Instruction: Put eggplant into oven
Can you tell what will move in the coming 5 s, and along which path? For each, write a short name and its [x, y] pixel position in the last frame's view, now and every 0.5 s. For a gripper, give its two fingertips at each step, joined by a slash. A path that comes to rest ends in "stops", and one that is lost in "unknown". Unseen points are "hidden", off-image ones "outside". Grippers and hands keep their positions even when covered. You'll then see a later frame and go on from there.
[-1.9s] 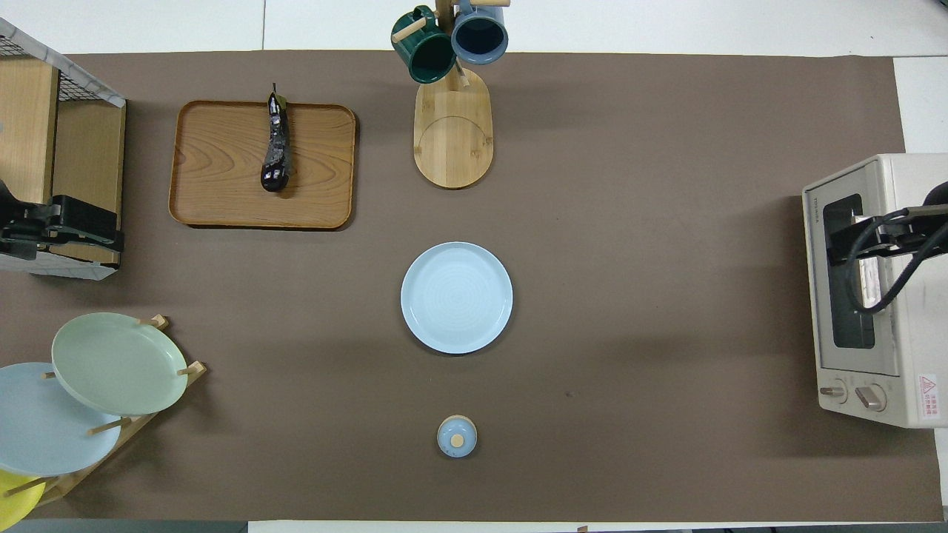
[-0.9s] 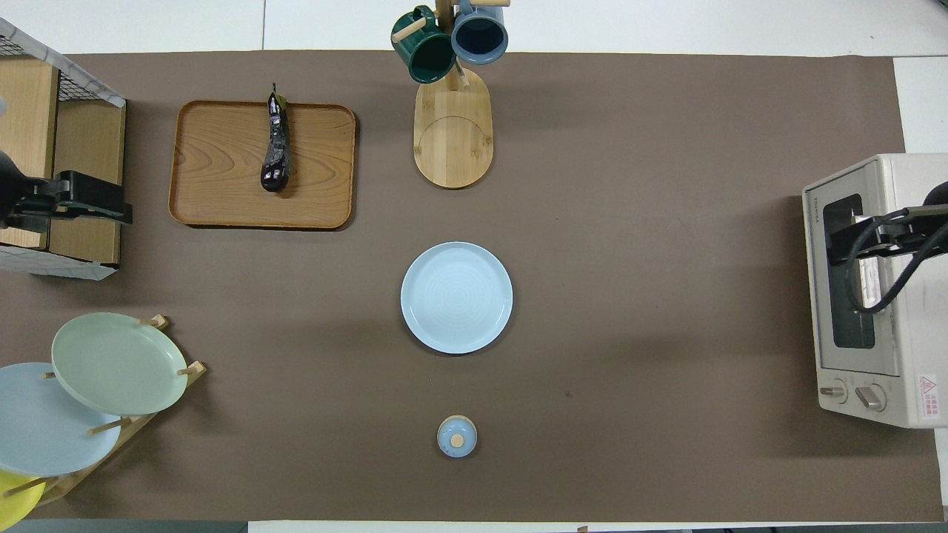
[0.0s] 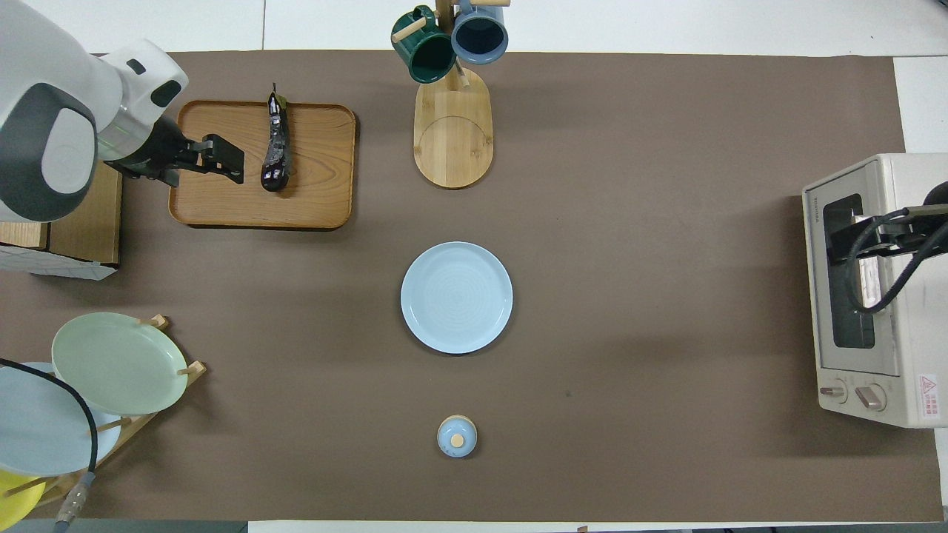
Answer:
dark purple eggplant: [275, 145] [275, 145] [275, 145] [275, 145] [269, 141] [260, 157] [308, 218] [398, 271] [432, 278] [454, 283] [458, 285]
toaster oven door: [850, 271] [850, 271] [850, 271] [850, 271] [850, 271] [850, 271] [850, 271] [844, 271] [815, 272] [793, 273] [780, 275]
robot's left gripper: [234, 173]/[174, 177] [291, 169]/[239, 169] [296, 162]/[245, 158] [298, 166]/[250, 162] [286, 170]/[263, 167] [263, 175]/[236, 175] [320, 254]/[291, 256] [431, 301]/[402, 303] [464, 306]/[439, 307] [470, 304]/[446, 305] [479, 306]/[443, 307]
robot's right gripper: [916, 251]/[836, 256] [916, 251]/[836, 256] [900, 235]/[827, 242] [856, 258]/[847, 259] [871, 270]/[870, 270] [874, 278]/[873, 278] [872, 279]/[871, 280] [864, 280]/[863, 280] [787, 271]/[786, 271] [749, 272]/[749, 273] [731, 273]/[731, 273]

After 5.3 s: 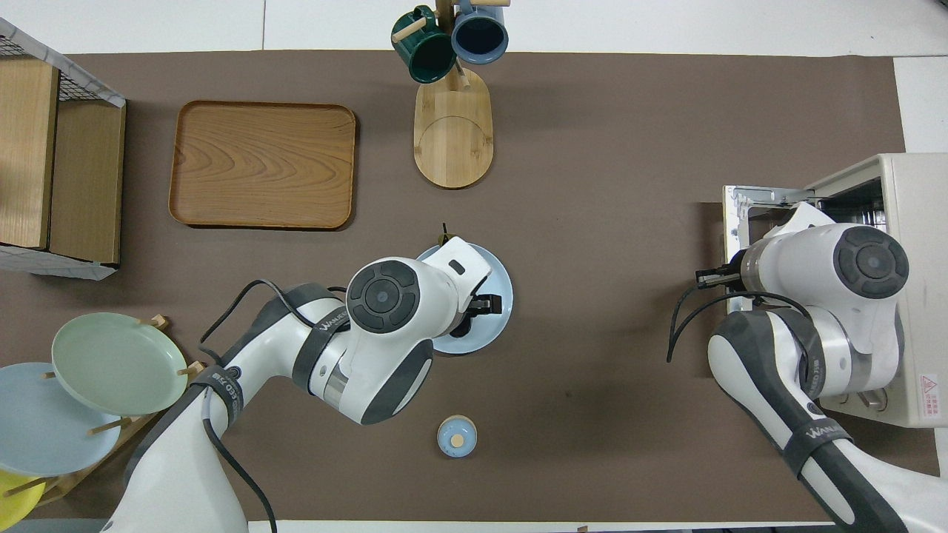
robot's left gripper: [484, 302]/[432, 305] [354, 228]/[294, 231] [238, 213]/[170, 214] [181, 252]/[105, 255] [147, 250]/[63, 252] [170, 241]/[92, 244] [172, 245]/[95, 248] stops
robot's right gripper: [718, 274]/[717, 274] [707, 276]/[707, 276] [648, 276]/[642, 277] [541, 295]/[510, 300] [418, 303]/[380, 306] [406, 309]/[384, 313] [425, 295]/[403, 299] [425, 291]/[403, 295] [418, 294]/[395, 299] [417, 305]/[396, 309] [416, 313]/[409, 315]

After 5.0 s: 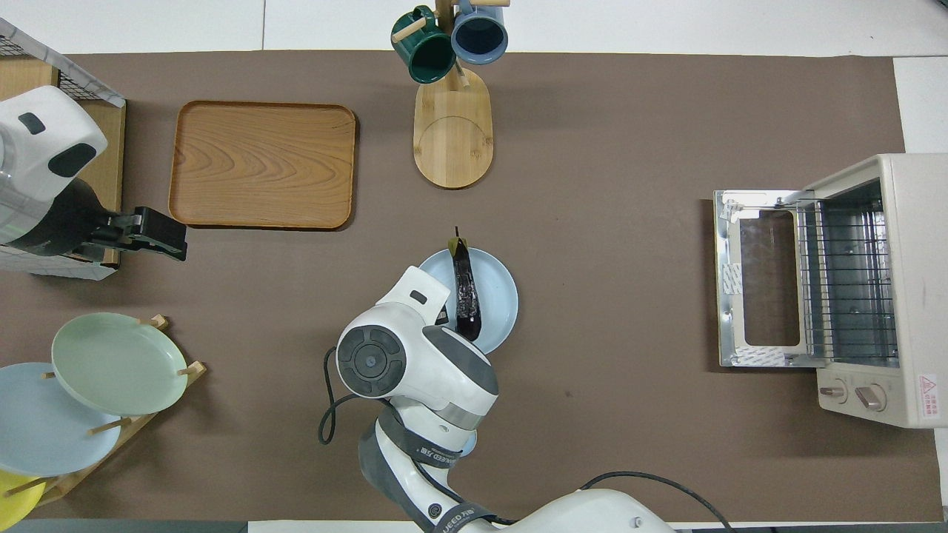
dark purple eggplant: [467, 290] [502, 302] [585, 272] hidden hidden hidden hidden hidden hidden [853, 269] [853, 269]
light blue plate: [464, 302] [498, 312] [602, 282] [735, 275] hidden [843, 273] [839, 274] [838, 274] hidden [841, 275] [841, 275]
robot's right gripper: [415, 313]/[410, 314] [443, 324]/[441, 325] [538, 284]/[536, 284] [676, 282]/[674, 282] [769, 285]/[767, 286] [793, 288]/[791, 289] [796, 292]/[787, 295] [796, 275]/[772, 283] [703, 267]/[703, 268] [696, 274]/[696, 275] [705, 275]/[704, 275]

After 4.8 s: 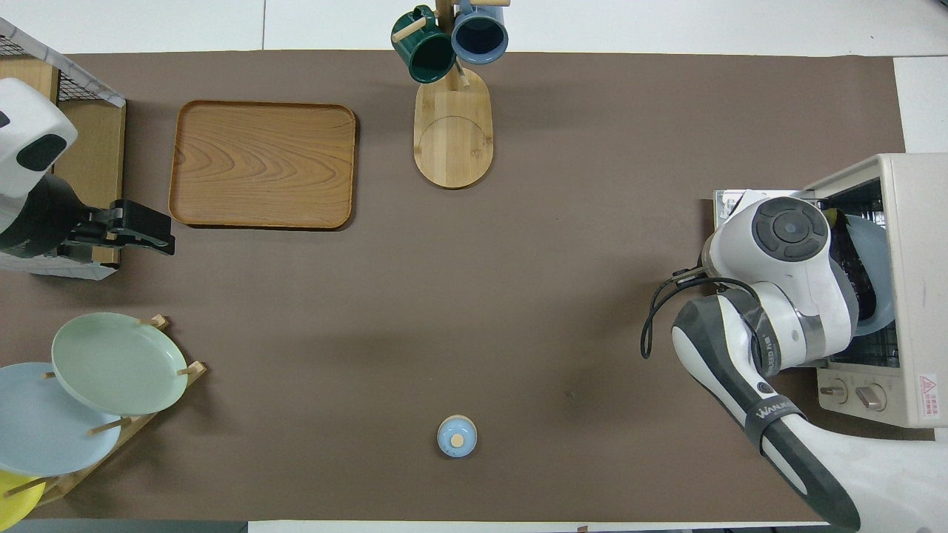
toaster oven door: [769, 278] [769, 278] [770, 278] hidden hidden [847, 271] stops
robot's right gripper: [704, 275]/[703, 275] [710, 273]/[709, 274] [712, 273]/[712, 274] [758, 260]/[758, 261] [827, 254]/[826, 254] [853, 256]/[852, 256] [853, 242]/[832, 249] [886, 231]/[813, 253] [889, 233]/[815, 255] [889, 231]/[814, 252] [887, 226]/[812, 247]

